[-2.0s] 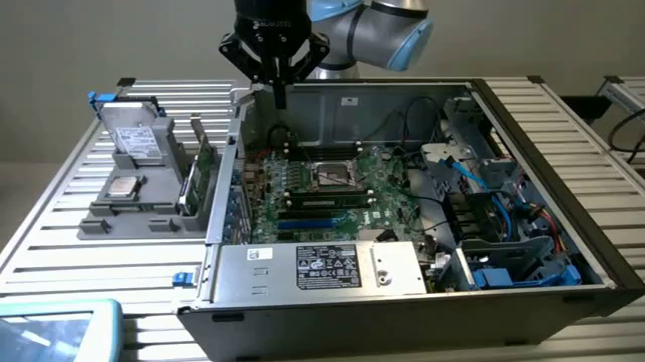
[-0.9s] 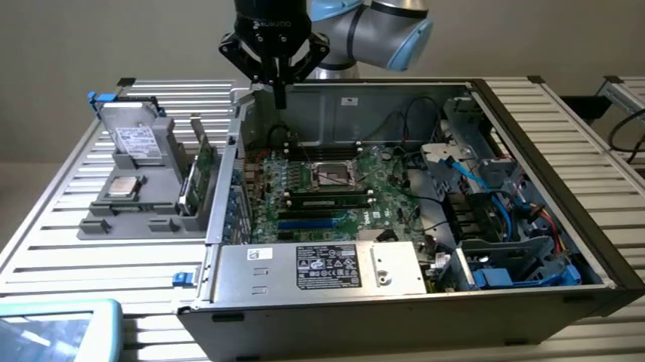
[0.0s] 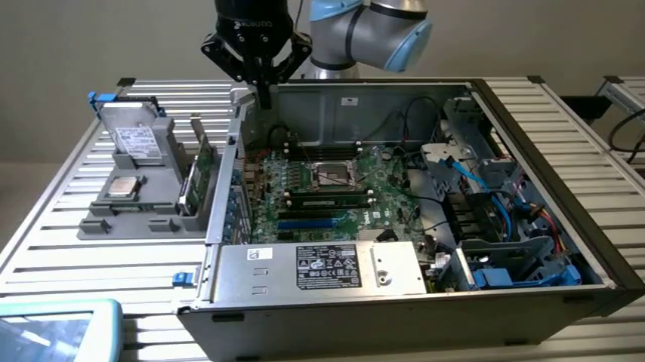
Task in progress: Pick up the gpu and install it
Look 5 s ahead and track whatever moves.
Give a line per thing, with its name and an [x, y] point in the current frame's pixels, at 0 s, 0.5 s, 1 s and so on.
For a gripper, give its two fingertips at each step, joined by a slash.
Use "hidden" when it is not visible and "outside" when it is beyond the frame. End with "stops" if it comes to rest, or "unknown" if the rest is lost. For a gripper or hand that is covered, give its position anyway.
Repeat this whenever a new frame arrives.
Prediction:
gripper: [265, 105]/[264, 105] [248, 105]/[248, 105] [231, 105]/[231, 105] [215, 105]/[214, 105] [199, 108]/[198, 108] [186, 111]/[185, 111] [176, 113]/[176, 113] [165, 115]/[164, 115] stops

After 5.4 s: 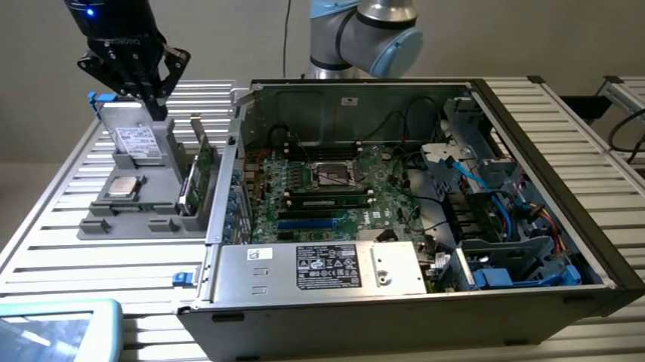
gripper: [161, 116]/[160, 116] [169, 116]/[152, 116] [173, 119]/[149, 118] [172, 122]/[149, 122] [173, 124]/[150, 124] [175, 129]/[152, 129] [176, 133]/[154, 134] [178, 138]/[156, 138] [180, 143]/[158, 143] [182, 147]/[160, 147] [183, 151]/[162, 151]

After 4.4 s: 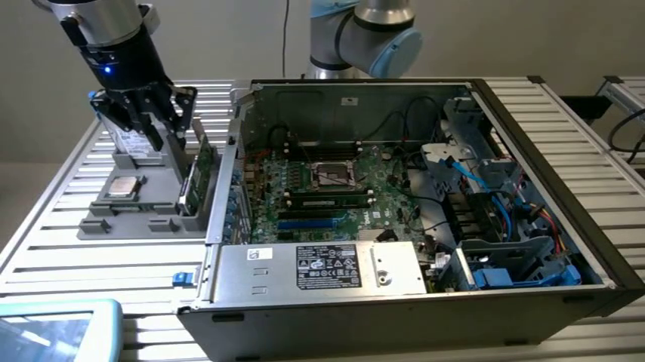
gripper: [181, 146]/[160, 146] [183, 150]/[162, 150] [184, 152]/[163, 153] [186, 156]/[165, 156] [188, 159]/[167, 160] [189, 163]/[169, 163] [191, 165]/[171, 166] [193, 168]/[173, 169] [194, 170]/[175, 170] stops

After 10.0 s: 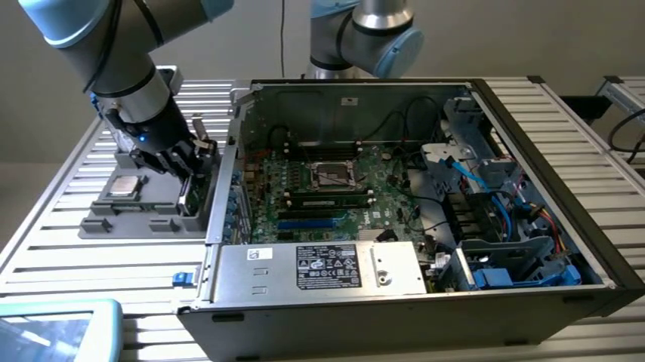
green graphics card: [198, 175] [197, 175] [195, 173] [192, 164] [188, 153] [183, 141] [179, 130] [176, 119] [175, 110] [178, 105] [182, 99]
gripper: [200, 182]/[190, 182] [199, 182]/[189, 182] [197, 178]/[187, 178] [194, 169]/[183, 169] [190, 159]/[179, 159] [187, 149]/[175, 149] [182, 138]/[171, 138] [178, 126]/[166, 126] [175, 114]/[162, 114] [177, 103]/[164, 103] [180, 92]/[166, 92]

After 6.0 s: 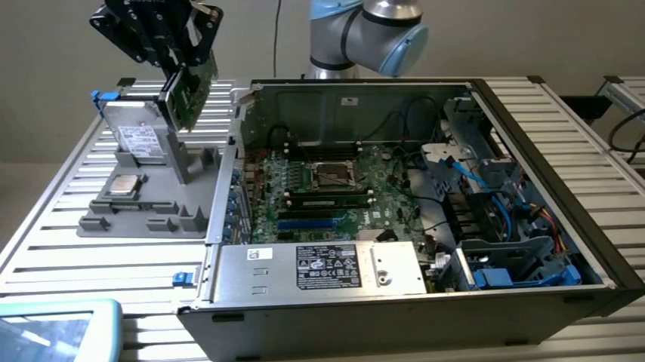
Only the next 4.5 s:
green graphics card: [190, 87] [202, 88] [214, 88] [227, 88] [240, 89] [253, 90] [267, 91] [284, 91] [300, 92] [317, 92]
gripper: [193, 87]/[178, 86] [205, 86]/[191, 86] [220, 86]/[206, 86] [235, 86]/[220, 86] [249, 87]/[234, 86] [262, 88]/[247, 87] [274, 89]/[259, 88] [287, 90]/[272, 89] [302, 90]/[287, 89] [320, 90]/[305, 89]

